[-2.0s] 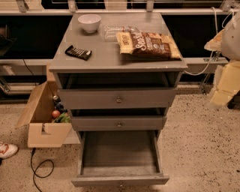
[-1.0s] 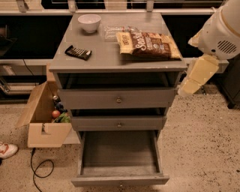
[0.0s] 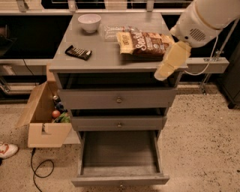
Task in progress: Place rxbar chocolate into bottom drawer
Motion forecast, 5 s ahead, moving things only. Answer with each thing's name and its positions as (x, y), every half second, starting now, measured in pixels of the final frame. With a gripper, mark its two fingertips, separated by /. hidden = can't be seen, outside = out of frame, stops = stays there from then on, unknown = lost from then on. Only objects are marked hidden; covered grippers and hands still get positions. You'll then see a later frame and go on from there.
robot gripper with yellow fingers: (158, 78)/(171, 32) (135, 68)/(146, 33) (111, 59)/(121, 35) (106, 59)/(116, 35) (94, 59)/(105, 36) (85, 56)/(98, 35) (76, 55)/(89, 36) (70, 56)/(84, 38) (67, 58)/(80, 40) (70, 58)/(80, 44) (75, 54)/(79, 47)

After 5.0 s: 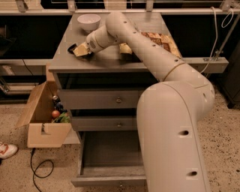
black rxbar chocolate bar: (81, 52) (84, 48) (90, 42) (98, 42) (107, 47) (113, 54) (114, 68) (116, 82) (121, 94) (127, 105) (133, 116)
robot gripper with yellow fingers: (75, 54)/(79, 47) (78, 49)/(83, 43) (84, 42)/(90, 36) (92, 42)/(97, 35) (101, 47)/(107, 39) (107, 56)/(112, 46) (107, 71)/(111, 59) (108, 84)/(112, 72) (113, 96)/(117, 84) (119, 107)/(123, 96) (125, 117)/(129, 108)

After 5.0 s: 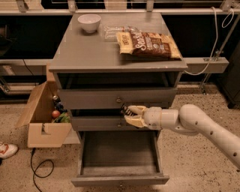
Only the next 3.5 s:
black rxbar chocolate bar: (133, 116) (135, 122) (136, 129) (141, 140) (145, 150) (147, 158) (145, 159) (143, 160)
robot gripper with yellow fingers: (125, 117)/(129, 108) (127, 123)/(131, 114) (130, 129)/(134, 121) (135, 139)/(138, 132) (139, 150)/(143, 144) (142, 157)/(145, 152) (140, 158)/(143, 153) (138, 160)/(142, 154)

